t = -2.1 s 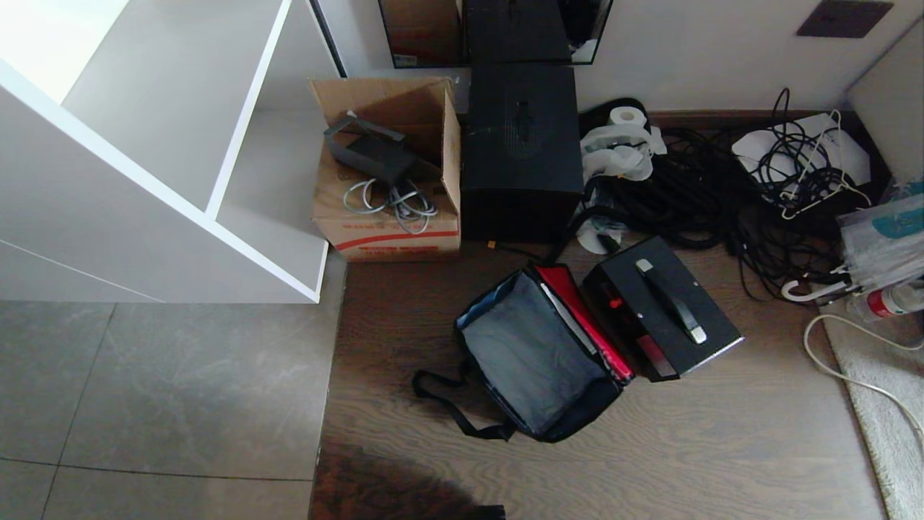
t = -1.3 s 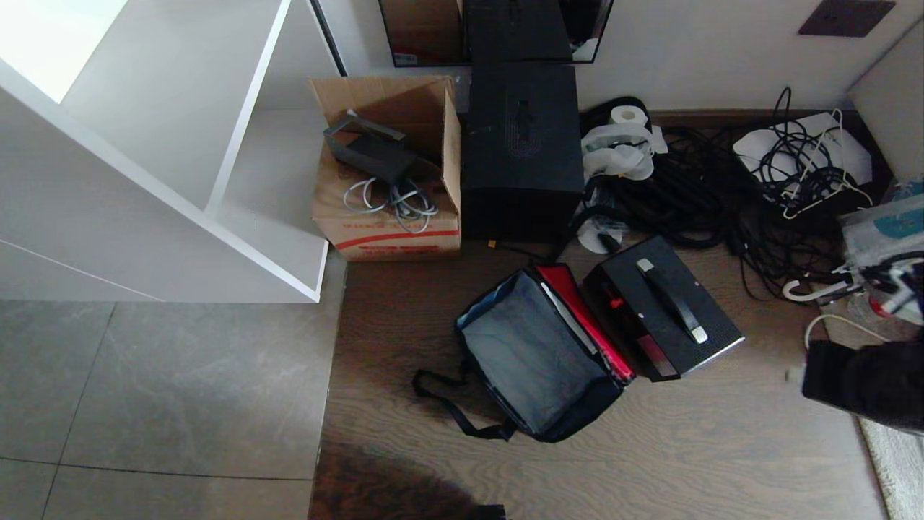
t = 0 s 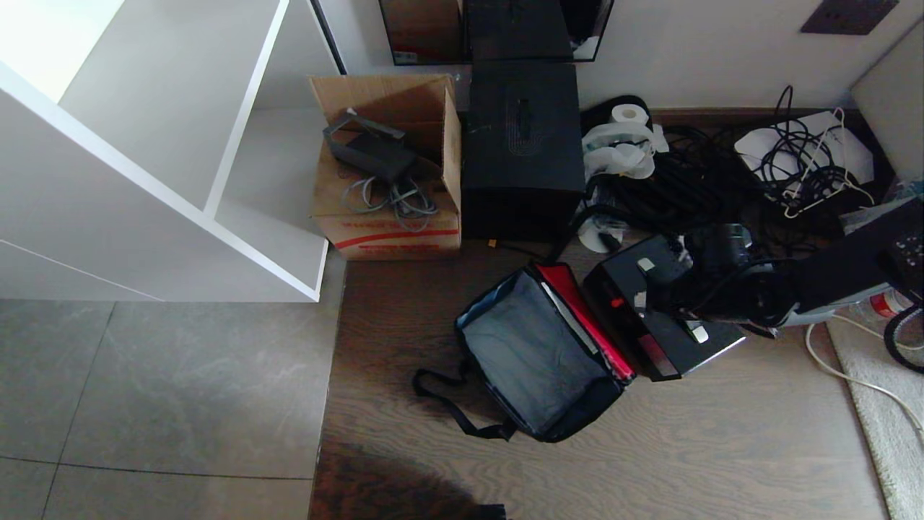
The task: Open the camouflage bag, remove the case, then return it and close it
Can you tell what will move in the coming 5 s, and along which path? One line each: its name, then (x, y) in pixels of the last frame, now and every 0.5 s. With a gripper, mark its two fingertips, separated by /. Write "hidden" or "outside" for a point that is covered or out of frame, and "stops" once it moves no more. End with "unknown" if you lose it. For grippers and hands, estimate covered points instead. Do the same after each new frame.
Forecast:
black case with handle: (663, 309) (663, 309) (663, 309) (663, 309) (668, 306) (672, 303) (673, 305) (678, 295) (681, 274) (695, 252) (664, 264)
robot's right gripper: (641, 292)/(676, 296) (670, 306)/(719, 286) (660, 296)/(711, 277) (671, 283)/(718, 258) (693, 271)/(743, 247) (713, 262)/(764, 239) (722, 262)/(757, 247) (720, 250)/(729, 246) (727, 217)/(734, 213) (742, 193)/(750, 188) (694, 210)/(702, 204)

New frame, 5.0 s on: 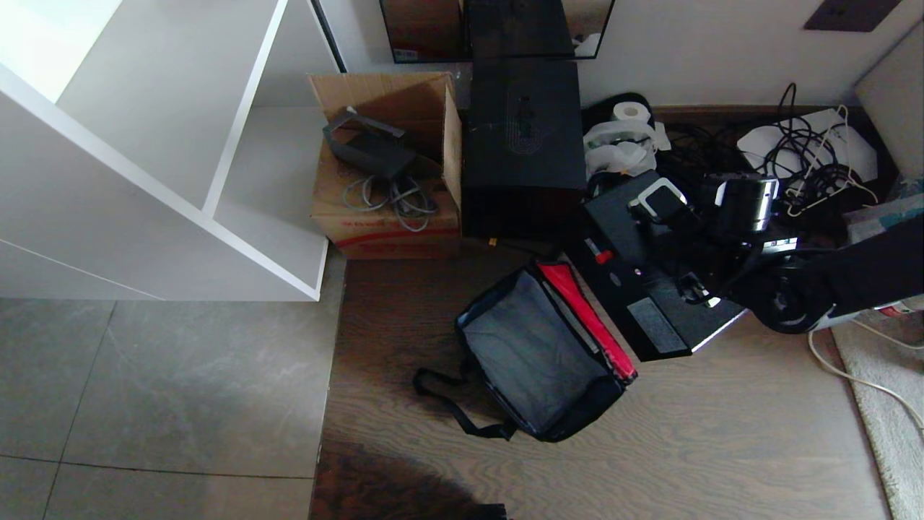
black case with handle: (664, 264) (629, 301) (600, 326) (584, 340) (568, 335) (562, 336) (560, 348) (551, 351) (551, 353) (553, 355) (543, 352)
robot's right gripper: (694, 210)/(702, 204) (638, 241)/(646, 234) (600, 268)/(609, 262) (586, 297)/(595, 291) (569, 287)/(579, 281) (557, 286)/(566, 280) (554, 303)/(563, 297) (545, 310)/(554, 304) (544, 308)/(553, 302) (544, 315)/(553, 309) (532, 312)/(540, 306)

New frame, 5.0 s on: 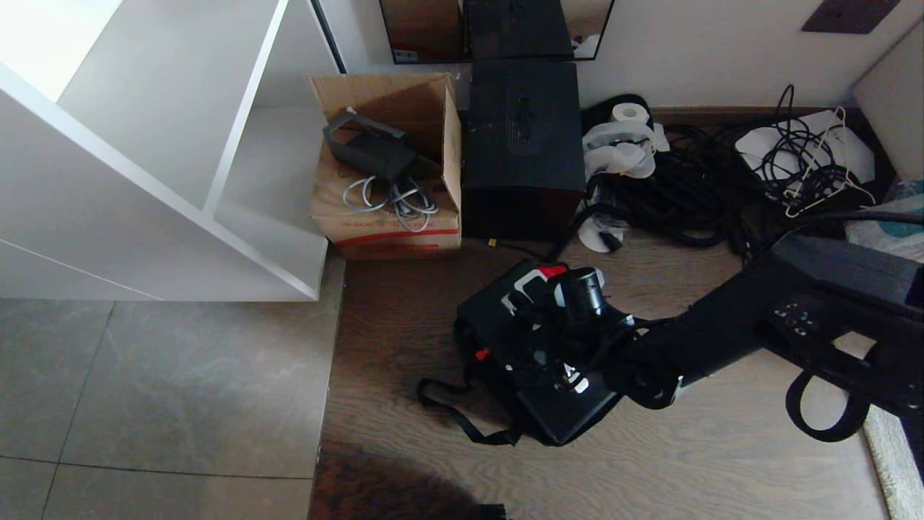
robot's right gripper: (532, 312)/(540, 306) (526, 321)/(534, 315) (525, 327)/(532, 321) (526, 328)/(534, 323) (528, 333)/(538, 324) (519, 341)/(551, 316) (527, 361)/(568, 330) (522, 374)/(566, 341) (511, 368)/(555, 338) (521, 360)/(544, 345) (527, 358)/(536, 352)

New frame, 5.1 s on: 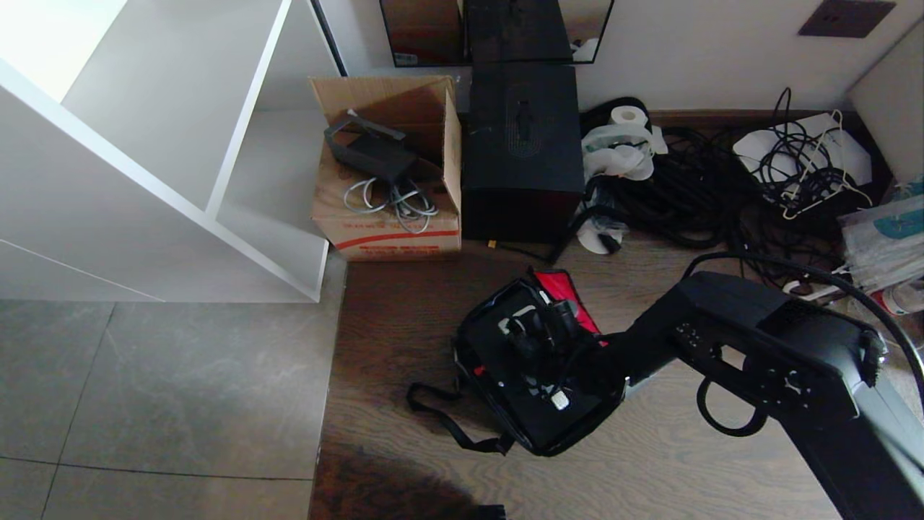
black case with handle: (537, 365) (561, 359) (585, 347) stops
dark bag with red lining and strap: (539, 361) (562, 356) (585, 343) stops
robot's right gripper: (530, 357)/(539, 352) (559, 347)/(568, 341) (588, 333)/(597, 328) (588, 338)/(603, 327) (557, 347)/(590, 326) (501, 363)/(543, 345) (502, 372)/(544, 351) (501, 374)/(544, 351) (484, 372)/(529, 356) (479, 381)/(524, 360) (491, 379)/(535, 354)

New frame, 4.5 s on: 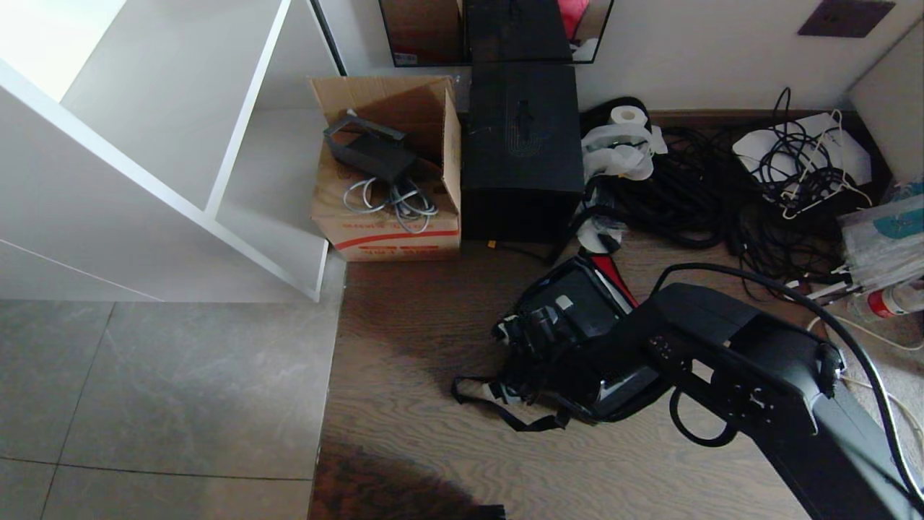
robot's right gripper: (481, 382)/(525, 360) (492, 379)/(535, 355) (491, 377)/(535, 353) (493, 370)/(537, 347) (501, 370)/(535, 352) (517, 357)/(518, 357) (525, 337)/(527, 337) (535, 335)/(537, 334) (522, 353)/(543, 339) (514, 328)/(550, 307) (551, 312)/(593, 297)

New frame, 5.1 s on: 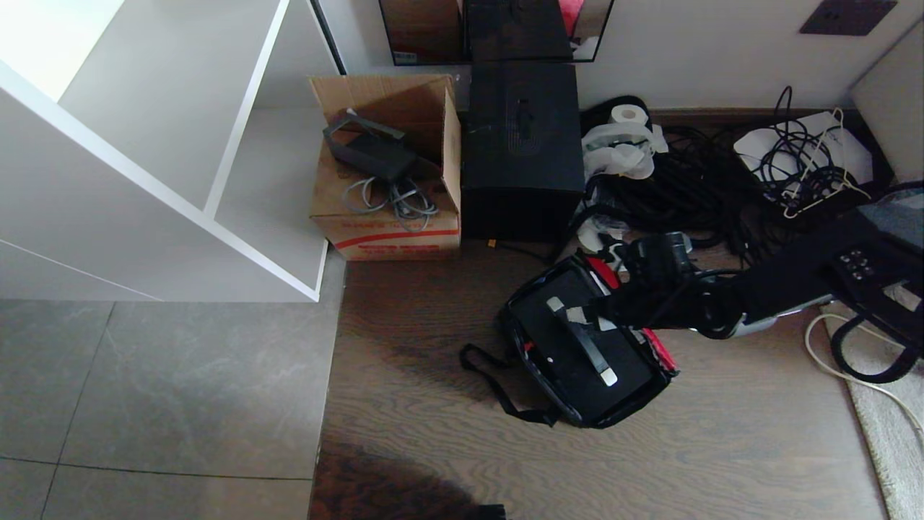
robot's right gripper: (567, 307)/(611, 297) (638, 304)/(688, 321) (686, 320)/(731, 363) (714, 374)/(781, 404) (721, 379)/(789, 409) (688, 341)/(735, 382) (675, 327)/(713, 370) (663, 326)/(697, 370) (657, 329)/(690, 370) (666, 346)/(675, 357) (692, 341)/(693, 342)

